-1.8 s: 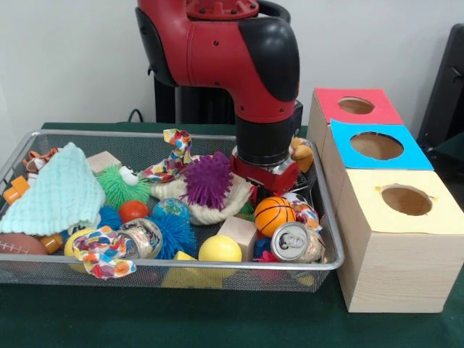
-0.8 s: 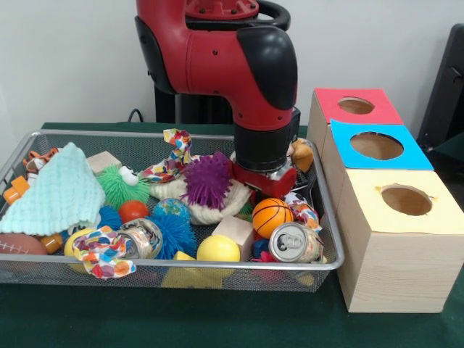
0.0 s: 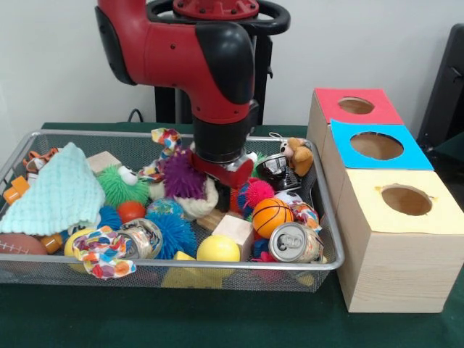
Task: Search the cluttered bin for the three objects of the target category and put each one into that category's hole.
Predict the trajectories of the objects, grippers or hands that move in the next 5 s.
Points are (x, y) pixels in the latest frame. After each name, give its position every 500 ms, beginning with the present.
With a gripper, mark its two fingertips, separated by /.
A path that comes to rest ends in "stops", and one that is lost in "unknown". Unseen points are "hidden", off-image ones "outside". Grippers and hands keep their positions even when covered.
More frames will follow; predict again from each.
purple spiky toy: (183, 175) (154, 173) (143, 172) (132, 171) (120, 167) (123, 162) (127, 159) stops
cream cloth: (186, 195) (167, 194) (160, 191) (155, 186) (146, 178) (145, 169) stops
crumpled colorful paper: (162, 155) (136, 149) (124, 146) (112, 148) (103, 150) (106, 149) (111, 147) stops
multicolored spiky caterpillar: (244, 195) (220, 200) (207, 200) (198, 198) (187, 197) (189, 194) stops
green spiky toy with eyes: (123, 186) (117, 186) (109, 186) (106, 187) stops
gripper: (219, 206)/(219, 206) (188, 203)/(188, 203) (175, 199)/(175, 199) (162, 196)/(162, 196) (144, 186)/(144, 186) (134, 156)/(134, 156) (121, 97)/(121, 97) (137, 84)/(137, 84) (167, 106)/(167, 106) (199, 139)/(199, 139) (233, 160)/(233, 160)

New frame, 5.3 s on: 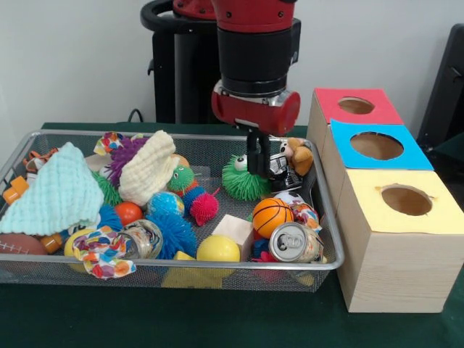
crumpled colorful paper: (304, 217) (304, 217) (304, 217) (304, 217) (304, 217) (304, 217) (304, 217) (303, 216) (303, 213) (302, 210) (303, 207)
gripper: (251, 171)/(251, 171) (284, 184)/(284, 184) (302, 189)/(302, 189) (286, 212)/(286, 212) (273, 235)/(273, 235) (280, 256)/(280, 256) (299, 267)/(299, 267) (287, 252)/(287, 252) (265, 230)/(265, 230) (264, 227)/(264, 227) (261, 226)/(261, 226)

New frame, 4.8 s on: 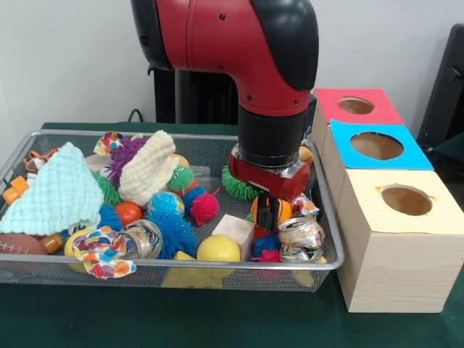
crumpled colorful paper: (302, 209) (303, 206) (303, 206) (302, 206) (302, 203) (300, 199) (299, 198) (298, 199) (297, 201) (298, 208) (298, 208)
small orange basketball: (271, 212) (271, 212) (272, 211) (272, 208) (273, 205) (274, 200) (272, 195) (269, 188) (265, 183) (261, 179) (250, 182)
crushed beige can: (301, 241) (302, 241) (302, 241) (301, 242) (303, 240) (303, 238) (291, 244) (271, 256) (268, 258) stops
crushed black can: hidden hidden hidden hidden hidden (278, 168) (278, 166) (277, 161) (273, 155) (272, 148) (272, 145)
yellow tennis ball: (218, 256) (218, 256) (218, 256) (218, 256) (218, 256) (218, 256) (221, 257) (227, 259) stops
wooden cube: (233, 237) (233, 237) (231, 236) (231, 236) (231, 236) (232, 236) (229, 235) (222, 233) stops
multicolored spiky caterpillar: (265, 244) (266, 244) (267, 246) (268, 248) (268, 244) (269, 237) (267, 229) (262, 221) stops
gripper: (261, 226)/(261, 226) (259, 231)/(259, 231) (255, 258)/(255, 258) (256, 259)/(256, 259) (260, 249)/(260, 249) (261, 236)/(261, 236) (255, 225)/(255, 225) (247, 215)/(247, 215) (238, 203)/(238, 203) (232, 188)/(232, 188) (228, 171)/(228, 171)

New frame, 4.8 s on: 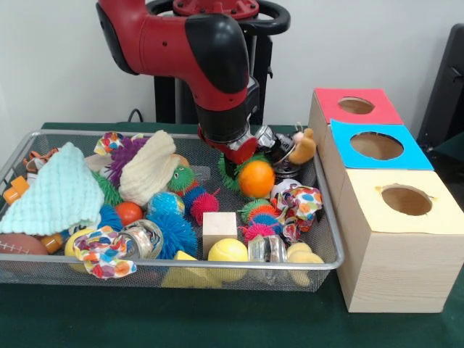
purple spiky toy: (129, 159) (129, 159) (129, 159) (129, 159) (129, 159) (119, 165) (107, 173) (99, 178) (90, 194) (89, 206) (99, 217)
cream cloth: (147, 168) (147, 168) (147, 168) (147, 168) (147, 168) (144, 172) (141, 178) (144, 183) (147, 194) (148, 198) (153, 199)
light blue cloth: (57, 196) (57, 196) (57, 196) (57, 196) (57, 196) (57, 196) (54, 196) (51, 199) (48, 204) (46, 203) (45, 195)
crumpled colorful paper: (114, 146) (114, 146) (114, 146) (114, 146) (114, 146) (102, 152) (99, 151) (99, 150) (96, 154) (98, 154) (101, 151)
crumpled colorful paper: (104, 253) (104, 253) (104, 253) (104, 253) (104, 253) (104, 253) (104, 253) (104, 253) (104, 253) (104, 253) (106, 263)
small orange basketball: (257, 178) (241, 188) (232, 194) stops
crushed beige can: (138, 241) (138, 241) (138, 241) (138, 241) (138, 241) (138, 241) (140, 241) (140, 241) (141, 242) (145, 243) (158, 246)
crushed black can: (275, 144) (268, 147) (263, 152) (260, 167) stops
green spiky toy with eyes: (104, 188) (104, 188) (104, 188) (104, 188) (104, 188) (102, 190) hidden hidden hidden (95, 185) (97, 183)
green spiky toy with eyes: (241, 170) (239, 168) (237, 168) (231, 172) stops
gripper: (231, 173)/(231, 173) (223, 166)/(223, 166) (208, 152)/(208, 152) (185, 139)/(185, 139) (165, 145)/(165, 145) (138, 162)/(138, 162) (121, 171)/(121, 171) (110, 170)/(110, 170) (93, 188)/(93, 188) (95, 216)/(95, 216) (120, 255)/(120, 255)

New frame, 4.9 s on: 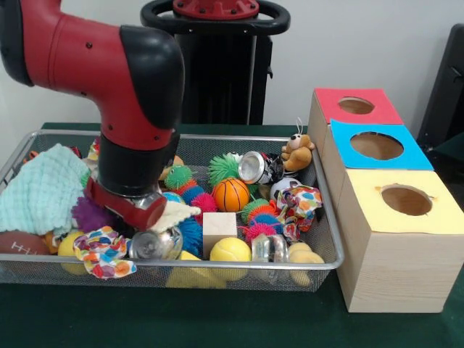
purple spiky toy: (98, 216) (105, 222) (111, 225) (117, 224) (126, 224) (130, 226) stops
cream cloth: (153, 199) (155, 198) (157, 197) (157, 195) (156, 194) (158, 194) (162, 195) stops
crumpled colorful paper: (100, 152) (103, 150) (105, 149) (108, 149) (111, 148) stops
crumpled colorful paper: (104, 253) (117, 302) (123, 335) stops
crumpled colorful paper: (298, 208) (298, 208) (298, 208) (298, 208) (298, 207) (301, 203) (301, 200) stops
crushed beige can: (270, 257) (276, 255) (278, 253) (279, 252) (283, 247) (293, 236) (301, 232) (303, 236) stops
crushed beige can: (156, 246) (167, 249) (175, 250) (187, 250) (209, 249) (240, 245) (260, 239) (257, 237) (248, 239) stops
yellow tennis ball: (231, 259) (235, 254) (237, 251) (240, 246) (248, 230) (267, 207) (275, 197) (265, 192) (258, 189) stops
wooden cube: (220, 232) (220, 231) (220, 231) (222, 229) (226, 225) hidden hidden (232, 217) stops
multicolored spiky caterpillar: (261, 220) (262, 220) (262, 220) (263, 220) (264, 220) (266, 223) (269, 225) stops
yellow cheese wedge: (194, 273) (204, 271) (209, 272) (219, 273) (243, 272) (273, 274) (281, 275) stops
blue spiky ball: (180, 236) (182, 233) (184, 232) (185, 233) (184, 235) (188, 238) (196, 239) stops
gripper: (115, 250)/(115, 250) (133, 263)/(133, 263) (139, 263)/(139, 263) (147, 263)/(147, 263) (171, 264)/(171, 264) (206, 269)/(206, 269) (237, 269)/(237, 269) (246, 236)/(246, 236) (226, 201)/(226, 201) (159, 199)/(159, 199) (105, 202)/(105, 202)

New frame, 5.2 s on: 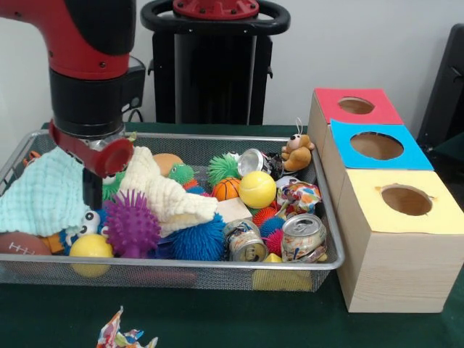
purple spiky toy: (131, 226) (131, 226) (131, 226) (131, 226) (131, 226) (131, 226) (133, 226) (137, 227) (141, 227) stops
light blue cloth: (46, 196) (46, 196) (46, 196) (47, 196) (50, 195) (56, 193) (64, 198) (75, 208) (79, 212) stops
green spiky toy with eyes: (104, 183) (104, 183) (104, 183) (104, 183) (104, 183) (107, 183) (109, 183) (110, 182) (113, 181) stops
gripper: (88, 204)/(88, 204) (57, 196)/(57, 196) (21, 186)/(21, 186) (8, 183)/outside (23, 180)/(9, 165) (43, 178)/(28, 165) (56, 189)/(41, 176) (74, 208)/(57, 195) (82, 218)/(65, 206) (82, 218)/(66, 206) (85, 213)/(74, 205)

